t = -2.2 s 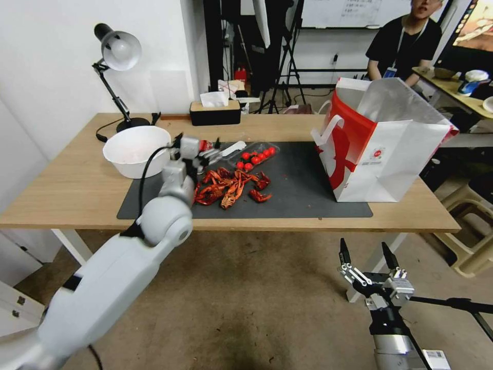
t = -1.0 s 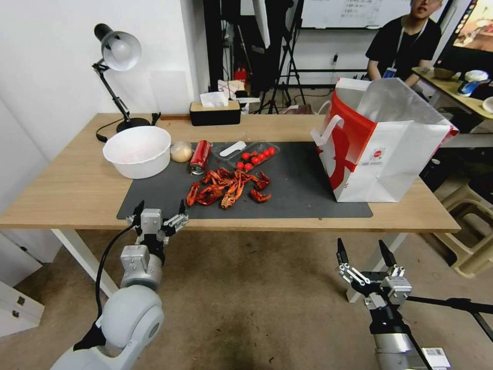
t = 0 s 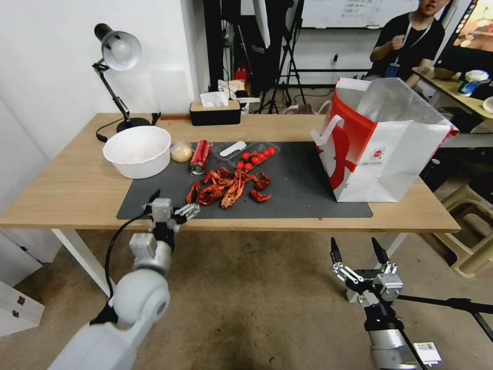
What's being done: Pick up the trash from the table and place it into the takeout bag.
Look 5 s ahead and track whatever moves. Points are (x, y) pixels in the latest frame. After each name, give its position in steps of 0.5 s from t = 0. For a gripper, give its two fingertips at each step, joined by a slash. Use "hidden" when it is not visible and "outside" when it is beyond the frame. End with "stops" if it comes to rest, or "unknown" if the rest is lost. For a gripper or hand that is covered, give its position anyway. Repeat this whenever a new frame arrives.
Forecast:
red soda can: (200, 157) (200, 157) (200, 157) (200, 157) (201, 157) (201, 155) (214, 130) (254, 82) (300, 75) (344, 74) (389, 71)
robot's left gripper: (161, 192)/(196, 192) (181, 161)/(213, 161) (194, 152)/(224, 152) (191, 157)/(220, 157) (190, 159)/(217, 158) (195, 161)/(208, 160) (198, 152)/(211, 151) (247, 90)/(259, 97) (287, 89)/(296, 101) (331, 82)/(340, 94) (376, 76)/(385, 90)
robot's right gripper: (372, 239)/(333, 239) (371, 239)/(332, 240) (374, 243)/(335, 242) (376, 243)/(336, 242) (376, 246)/(337, 245) (377, 246)/(337, 245) (376, 246)/(337, 244) (374, 244)/(335, 243) (379, 246)/(339, 244) (384, 246)/(344, 244) (385, 248)/(345, 246)

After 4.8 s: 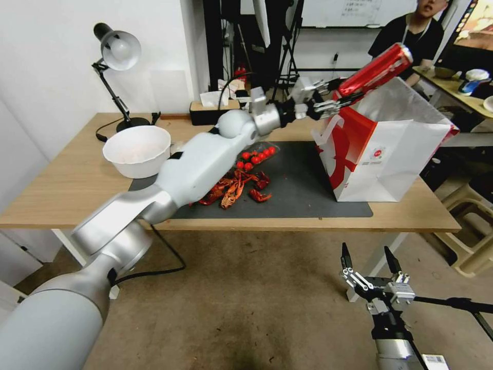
red soda can: (373, 74) (412, 67) hidden hidden hidden hidden hidden hidden hidden hidden hidden
robot's left gripper: (358, 79)/(367, 92) (389, 74)/(398, 88) (378, 74)/(393, 99) (341, 75)/(366, 97) (269, 80)/(302, 90) (229, 102)/(262, 109) (178, 145)/(212, 148) (158, 167)/(193, 168) (155, 190)/(191, 188) (158, 187)/(193, 185) (160, 176)/(194, 173)

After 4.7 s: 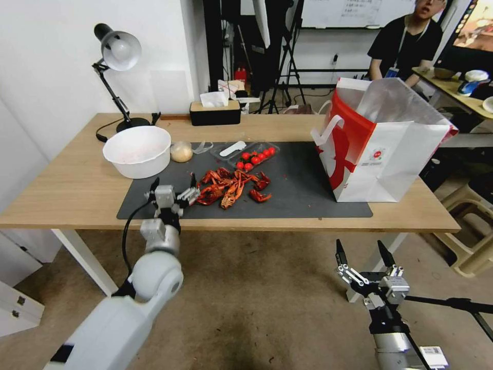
bun in clear plastic bag: (183, 152) (183, 152) (183, 152) (183, 152) (183, 152) (183, 152) (183, 152) (185, 149) (191, 143) (226, 101) (298, 74)
robot's left gripper: (160, 180)/(194, 177) (160, 176)/(194, 173) (176, 161)/(207, 157) (177, 152)/(206, 148) (176, 150)/(203, 145) (172, 151)/(199, 145) (172, 151)/(198, 146) (175, 156)/(191, 152) (182, 153)/(186, 152) (223, 104)/(225, 104) (293, 67)/(295, 67)

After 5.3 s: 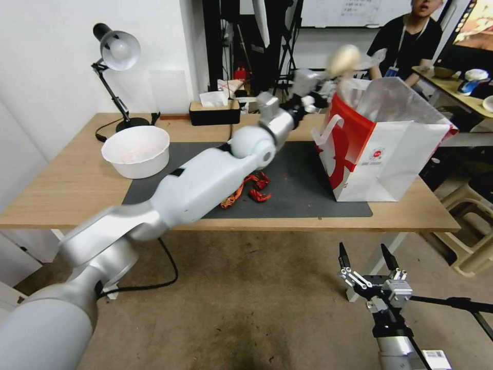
bun in clear plastic bag: (346, 62) (379, 72) (406, 81) hidden hidden hidden hidden hidden hidden hidden hidden
robot's left gripper: (343, 66)/(345, 67) (397, 74)/(399, 75) (397, 77)/(405, 82) (381, 78)/(413, 102) (365, 62)/(401, 83) (275, 68)/(312, 78) (232, 99)/(267, 107) (184, 134)/(220, 138) (162, 176)/(198, 177) (151, 201)/(189, 203) (148, 213)/(186, 213)
robot's right gripper: (381, 245)/(341, 245) (384, 247)/(344, 245) (385, 247)/(345, 245) (385, 245)/(344, 244) (384, 245)/(344, 243) (384, 244)/(343, 243) (383, 244)/(343, 242) (380, 242)/(339, 242) (376, 238)/(336, 239) (371, 238)/(332, 239) (370, 239)/(331, 239)

